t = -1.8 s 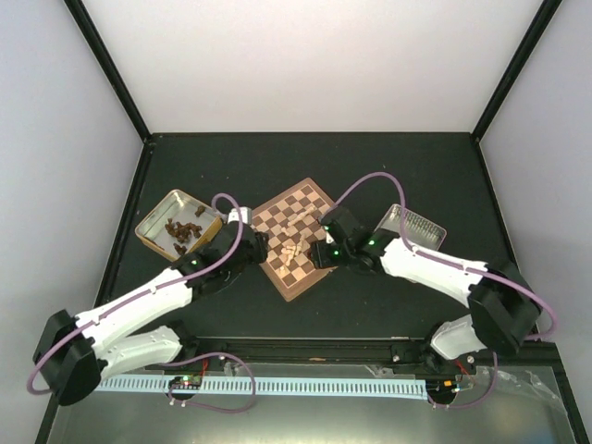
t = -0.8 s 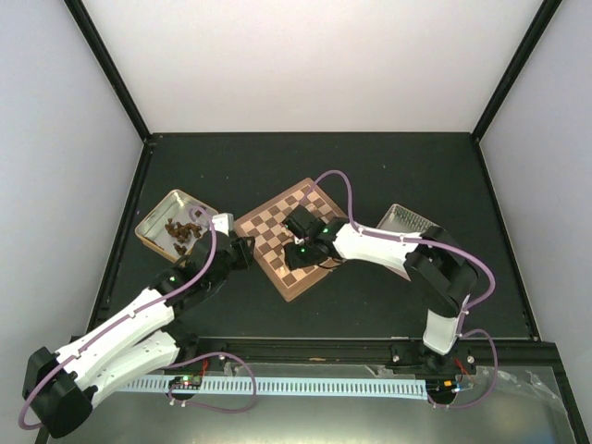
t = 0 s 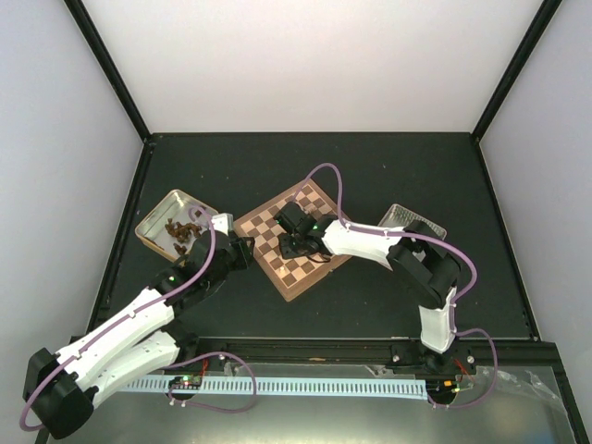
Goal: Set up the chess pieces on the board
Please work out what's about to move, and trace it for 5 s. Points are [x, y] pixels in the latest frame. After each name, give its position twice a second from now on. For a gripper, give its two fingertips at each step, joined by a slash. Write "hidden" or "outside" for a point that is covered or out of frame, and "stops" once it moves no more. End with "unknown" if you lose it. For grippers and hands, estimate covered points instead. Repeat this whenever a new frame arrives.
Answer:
light wooden pawn: hidden hidden hidden [280, 241] [273, 235] [267, 230] [266, 228] [266, 225] [266, 219] hidden hidden
left gripper: [255, 239]/[253, 251] [254, 239]/[253, 251] [269, 241]/[267, 248] [274, 235]/[272, 242] [269, 226]/[267, 236] [264, 219]/[264, 231] [262, 219]/[262, 228] [263, 219]/[262, 225] [265, 215]/[264, 220] [280, 238]/[277, 243] [297, 262]/[292, 267]
right gripper: [280, 242]/[284, 255] [279, 246]/[283, 257] [281, 244]/[283, 252] [278, 240]/[279, 245] [272, 237]/[272, 242] [267, 235]/[266, 240] [268, 235]/[266, 240] [275, 234]/[272, 240] [293, 233]/[291, 238] [317, 235]/[315, 240] [339, 237]/[337, 243]

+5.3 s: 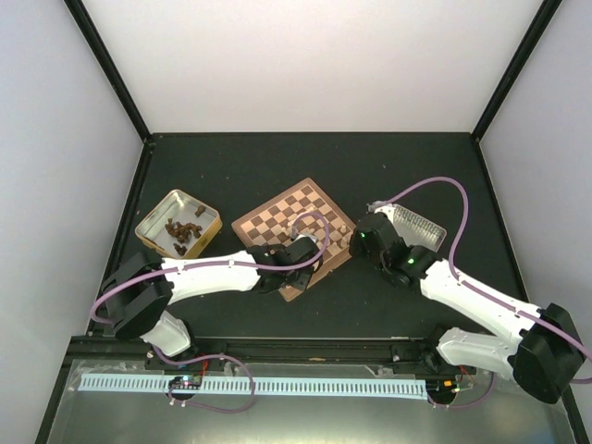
light wooden rook: hidden hidden hidden [335, 227] [304, 234] [301, 238] [302, 229] [306, 215] stops
left gripper: [308, 278]/[302, 284] [308, 279]/[301, 284] [308, 273]/[300, 280] [307, 241]/[303, 251] [304, 225]/[302, 233] [306, 233]/[305, 237] [306, 225]/[306, 229] [306, 211]/[306, 217] stops
right gripper: [353, 238]/[352, 245] [354, 238]/[352, 245] [351, 236]/[350, 243] [334, 230]/[332, 235] [306, 232]/[303, 239] [304, 237]/[302, 243] [308, 225]/[303, 236] [310, 212]/[306, 221] [307, 211]/[303, 220] [304, 212]/[300, 220] [303, 214]/[300, 220]

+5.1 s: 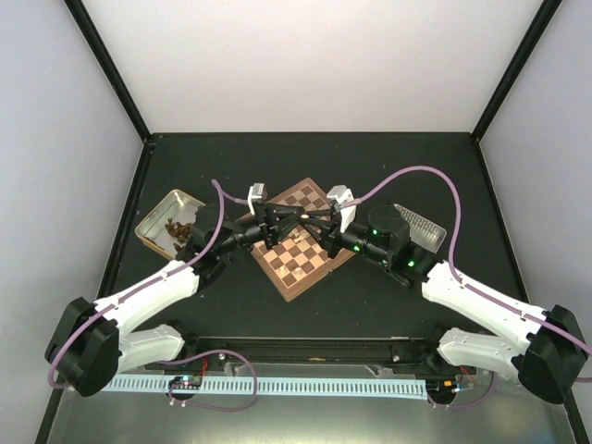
light wooden rook: [304, 216] [306, 217] [309, 225] hidden hidden hidden hidden hidden hidden [289, 278] [289, 278]
left gripper: [304, 209]/[302, 218] [303, 210]/[299, 222] [296, 218]/[292, 232] [259, 223]/[259, 237] [216, 228]/[221, 242] [206, 229]/[211, 243] [202, 229]/[207, 244] [202, 229]/[207, 244] [213, 231]/[217, 246] [231, 233]/[233, 247] [259, 237]/[259, 246]
right gripper: [303, 214]/[300, 220] [305, 216]/[302, 222] [311, 224]/[309, 230] [298, 250]/[300, 257] [283, 279]/[289, 287] [279, 283]/[286, 291] [277, 282]/[284, 290] [273, 280]/[284, 291] [289, 253]/[296, 264] [298, 232]/[304, 242] [297, 222]/[305, 229]

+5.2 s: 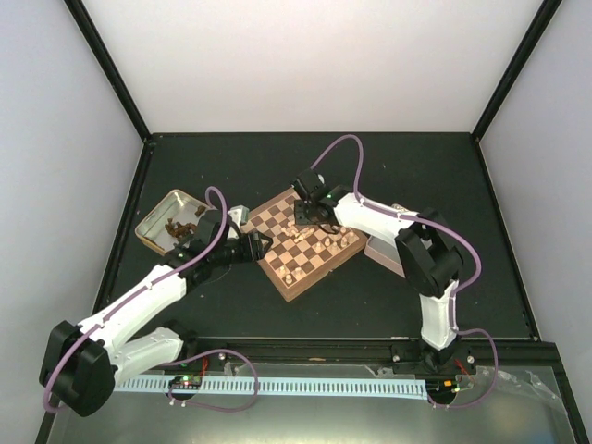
tall light wooden chess piece: hidden hidden hidden [293, 201] [293, 201] [293, 201] [293, 199] [293, 191] [285, 197] [282, 215] [276, 220]
left gripper: [272, 239]/[271, 245] [270, 237]/[269, 243] [268, 237]/[267, 242] [267, 238]/[266, 243] [267, 238]/[266, 243] [267, 239]/[266, 243] [267, 239]/[266, 243] [268, 233]/[268, 239] [270, 210]/[270, 215] [275, 206]/[275, 212] [279, 212]/[278, 217]
right gripper: [297, 216]/[306, 222] [293, 212]/[301, 219] [290, 209]/[296, 218] [297, 194]/[304, 200] [290, 197]/[298, 208] [293, 203]/[299, 211] [293, 201]/[299, 209] [297, 193]/[297, 199] [293, 203]/[290, 208] [288, 217]/[285, 222] [285, 222]/[283, 228]

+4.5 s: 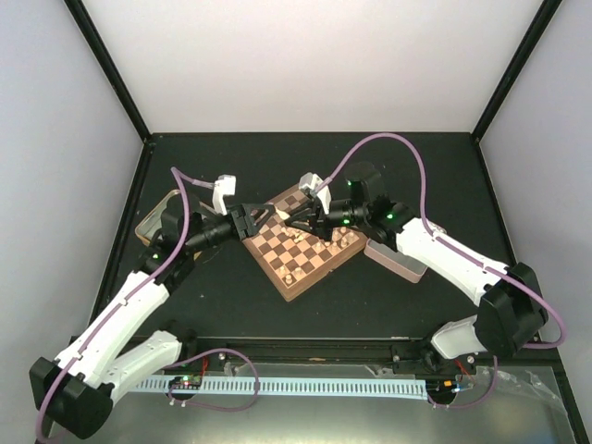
tall light wooden chess piece: [282, 215] [276, 220] [273, 217] [274, 205] [274, 198] [270, 201] [259, 215] [250, 227] [246, 232] stops
left gripper: [275, 206]/[275, 212] [279, 212]/[278, 217] [280, 211]/[280, 216] [276, 199]/[276, 204] [273, 192]/[273, 197] [270, 195]/[270, 201] [261, 208]/[261, 214] [253, 221]/[253, 227] [251, 227]/[250, 232] stops
right gripper: [288, 217]/[285, 222] [285, 222]/[283, 228] [284, 211]/[279, 224] [293, 206]/[289, 214] [299, 200]/[297, 206] [302, 206]/[301, 210] [310, 222]/[309, 226] [316, 240]/[320, 247] [317, 247]/[322, 256] [313, 246]/[318, 255] [311, 245]/[317, 254]

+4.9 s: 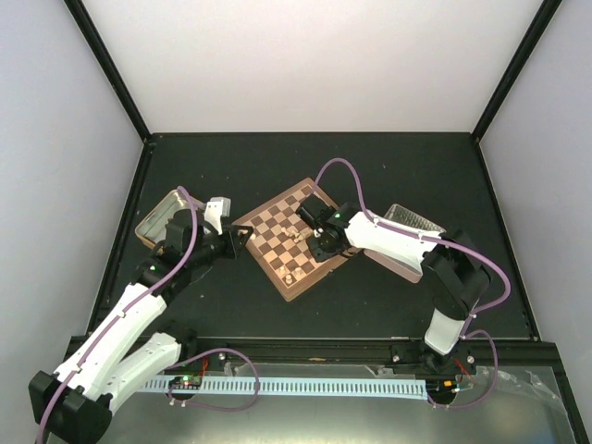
tall light wooden chess piece: [247, 233] [248, 234] [255, 232] [266, 228] [269, 228] [274, 233] [276, 237] [280, 234] [310, 243] hidden hidden
left gripper: [253, 228]/[252, 233] [253, 228]/[252, 233] [260, 225]/[259, 231] [270, 222]/[269, 228] [274, 221]/[272, 227] [273, 227]/[273, 233] [272, 231]/[272, 236] [278, 228]/[278, 233] [313, 241]/[310, 248] [320, 258]/[315, 265] [322, 258]/[316, 265]
right gripper: [311, 245]/[317, 254] [311, 244]/[319, 255] [301, 237]/[302, 250] [284, 225]/[274, 242] [277, 227]/[267, 237] [279, 232]/[273, 242] [282, 235]/[275, 247] [305, 233]/[295, 247] [360, 235]/[358, 247] [365, 236]/[363, 249] [365, 236]/[363, 249]

